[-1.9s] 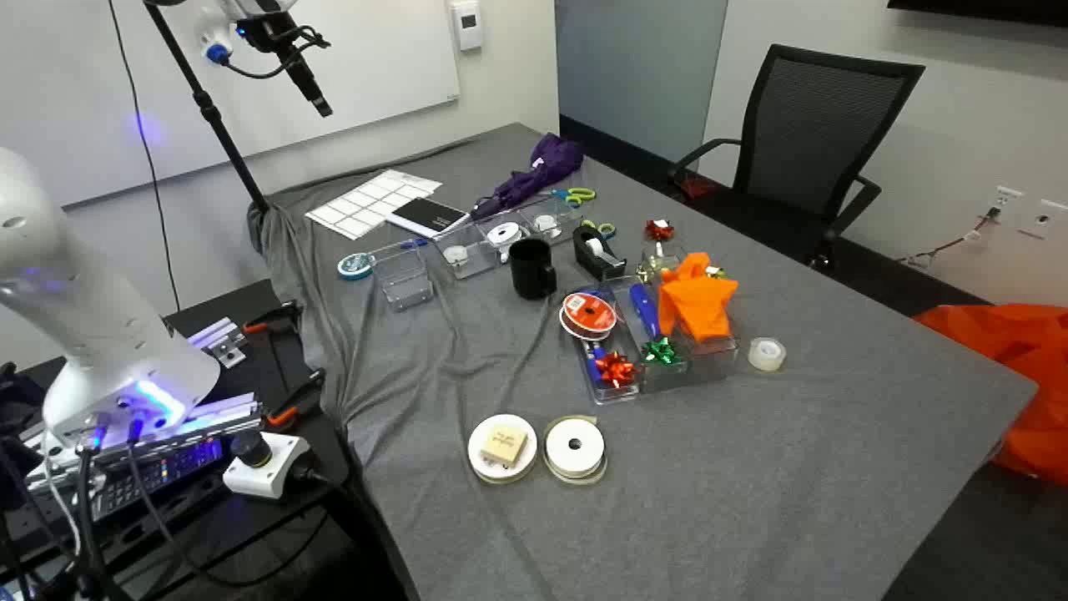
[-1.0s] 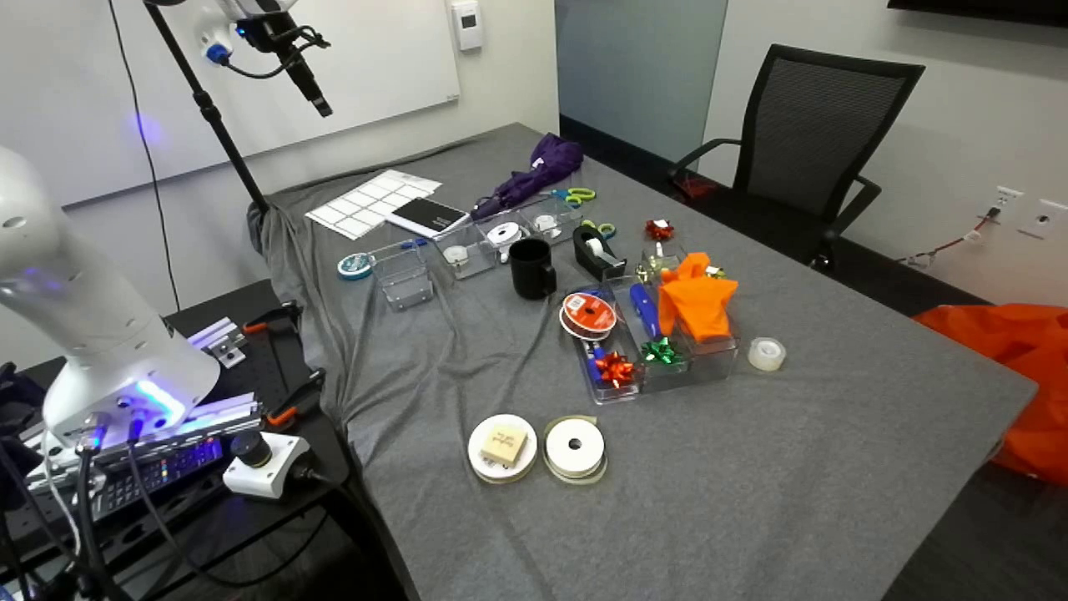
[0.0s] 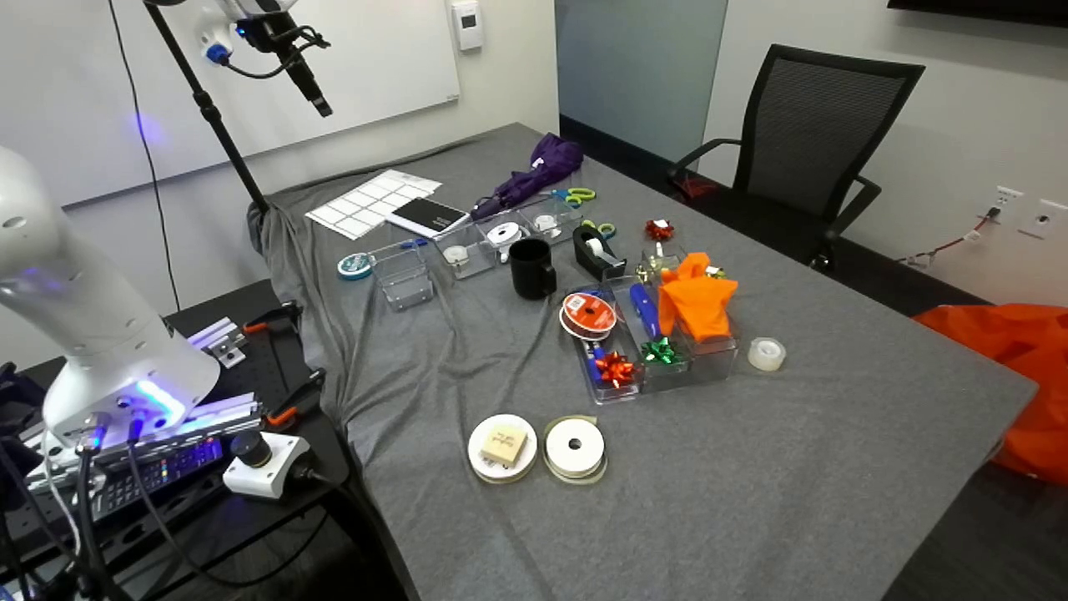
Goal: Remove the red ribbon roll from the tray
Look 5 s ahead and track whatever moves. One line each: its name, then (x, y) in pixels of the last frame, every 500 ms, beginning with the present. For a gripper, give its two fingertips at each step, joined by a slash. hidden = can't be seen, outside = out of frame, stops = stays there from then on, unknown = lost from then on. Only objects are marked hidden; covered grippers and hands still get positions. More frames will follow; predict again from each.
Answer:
gripper: (327, 113)/(314, 91) (327, 113)/(314, 91) (327, 113)/(314, 91) (330, 113)/(317, 93) (371, 132)/(356, 122) (430, 132)/(403, 140) (439, 131)/(411, 140) (469, 153)/(438, 165) (536, 222)/(500, 235) (572, 274)/(533, 288) (617, 305)/(574, 323)

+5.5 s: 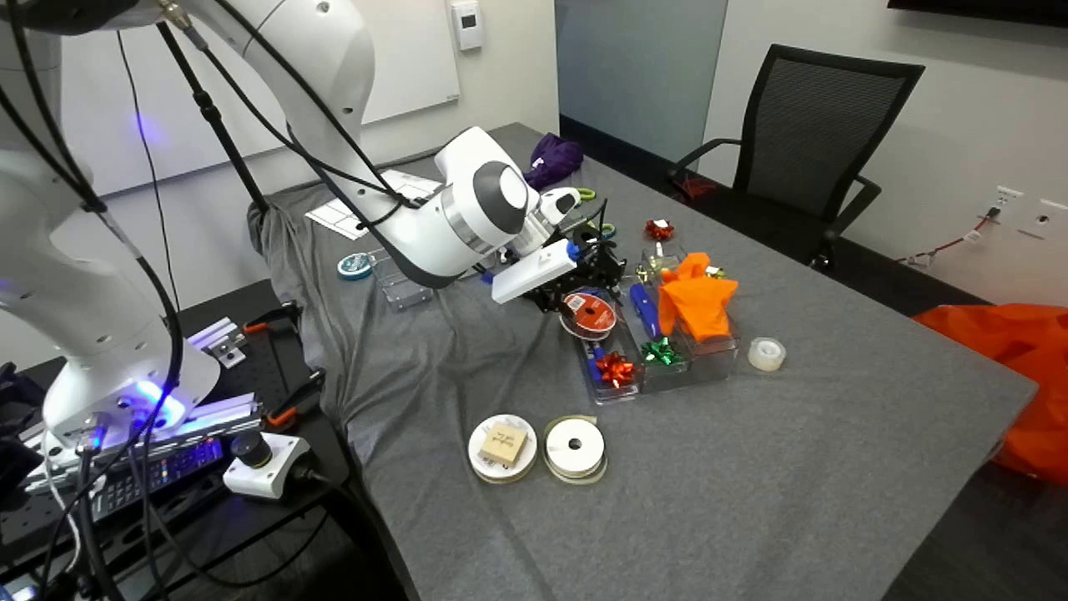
red ribbon roll: (587, 316) (583, 313) (570, 319) (555, 327) (547, 329) (543, 330) (535, 335) (519, 337) (504, 336) (491, 336) (479, 336)
gripper: (617, 301)/(575, 319) (604, 296)/(563, 315) (593, 300)/(552, 319) (577, 313)/(536, 332) (565, 317)/(524, 337) (563, 316)/(536, 329) (551, 326)/(549, 327) (547, 330)/(546, 330) (510, 325)/(509, 325) (490, 320)/(484, 320) (503, 308)/(471, 308)

